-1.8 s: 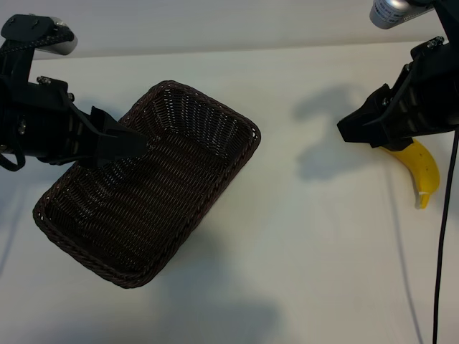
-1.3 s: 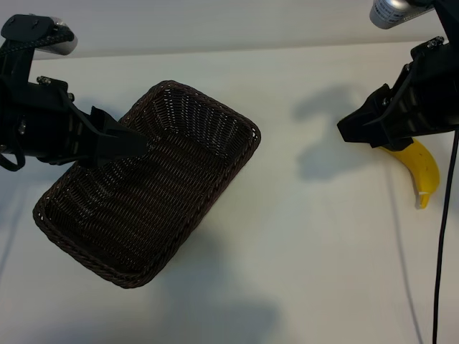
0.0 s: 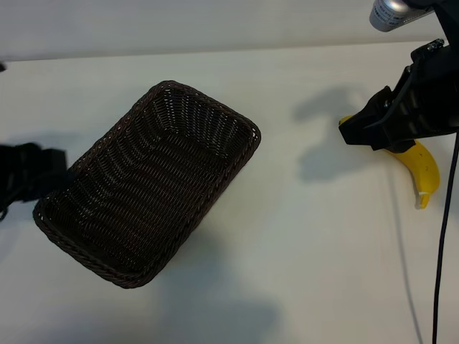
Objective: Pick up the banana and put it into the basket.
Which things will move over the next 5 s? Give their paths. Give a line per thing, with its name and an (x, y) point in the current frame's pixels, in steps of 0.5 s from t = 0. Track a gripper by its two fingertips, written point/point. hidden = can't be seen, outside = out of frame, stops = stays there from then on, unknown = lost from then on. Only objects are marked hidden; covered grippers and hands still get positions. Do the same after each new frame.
dark brown wicker basket: (147, 184) (147, 184) (147, 184) (147, 184) (149, 184) (157, 187) (164, 191) (179, 182) (216, 165) (237, 159) (238, 164)
robot's left gripper: (27, 188)/(65, 180) outside/(33, 220) (7, 251)/(40, 229) (29, 257)/(60, 234) (53, 241)/(80, 218) (68, 230)/(78, 222) (66, 224)/(75, 216) (70, 212)/(81, 206) (111, 169)/(122, 165) (144, 132)/(154, 129) (144, 145)/(154, 144)

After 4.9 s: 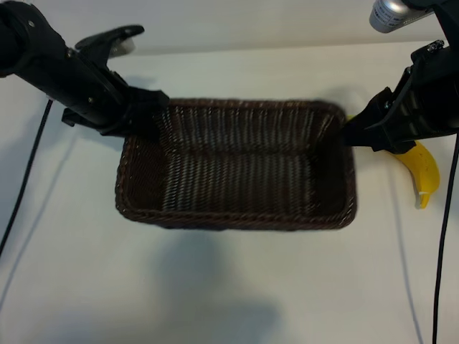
dark brown wicker basket: (237, 164) (240, 162) (244, 159) stops
robot's left gripper: (150, 138)/(159, 137) (144, 134)/(153, 133) (157, 135)/(167, 134) (154, 146)/(179, 141) (132, 135)/(164, 131) (129, 110)/(160, 106) (119, 105)/(150, 105) (115, 105)/(147, 106) stops
robot's right gripper: (348, 135)/(378, 115) (348, 135)/(378, 115) (348, 135)/(378, 115) (348, 136)/(378, 116) (349, 138)/(379, 119) (349, 138)/(378, 118) (366, 130)/(399, 105) (381, 137)/(412, 112) (392, 144)/(421, 120) (397, 147)/(428, 127) (388, 152)/(418, 132)

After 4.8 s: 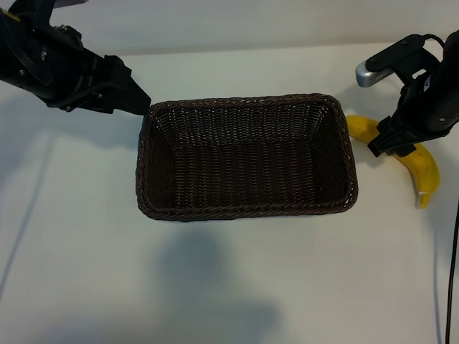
yellow banana: (398, 150) (398, 150) (398, 150) (395, 151) (392, 150) (392, 149) (396, 123) (387, 102) (357, 106) (326, 111) (287, 124)
robot's right gripper: (389, 150)/(418, 131) (388, 167)/(415, 147) (398, 168)/(426, 152) (399, 167)/(423, 154) (397, 173)/(418, 163) (396, 172)/(416, 161) (402, 142)/(424, 133) (415, 107)/(440, 96) (393, 109)/(416, 101) (346, 124)/(367, 112) (294, 143)/(312, 127)

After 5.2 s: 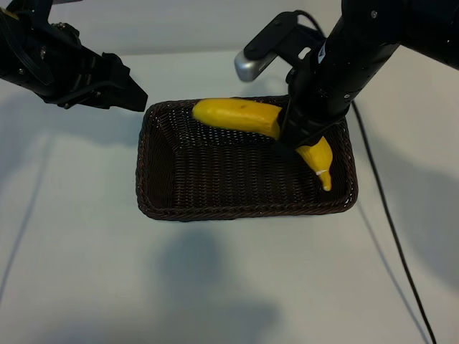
yellow banana: (270, 131) (260, 144) (251, 133) (247, 141) (246, 152) (246, 159) (245, 164) (244, 165) (241, 165) stops
robot's right gripper: (286, 144)/(301, 125) (278, 154)/(281, 129) (270, 142)/(273, 116) (265, 148)/(268, 124) (262, 160)/(263, 138) (260, 169)/(262, 147) (261, 173)/(262, 152) (260, 173)/(263, 152) (262, 168)/(269, 133) (281, 144)/(297, 111) (293, 97)/(326, 73)

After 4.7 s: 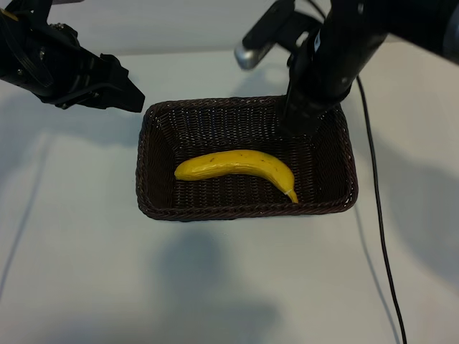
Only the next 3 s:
robot's right gripper: (289, 129)/(312, 98) (295, 77)/(332, 56) (309, 68)/(347, 51) (303, 71)/(340, 54) stops

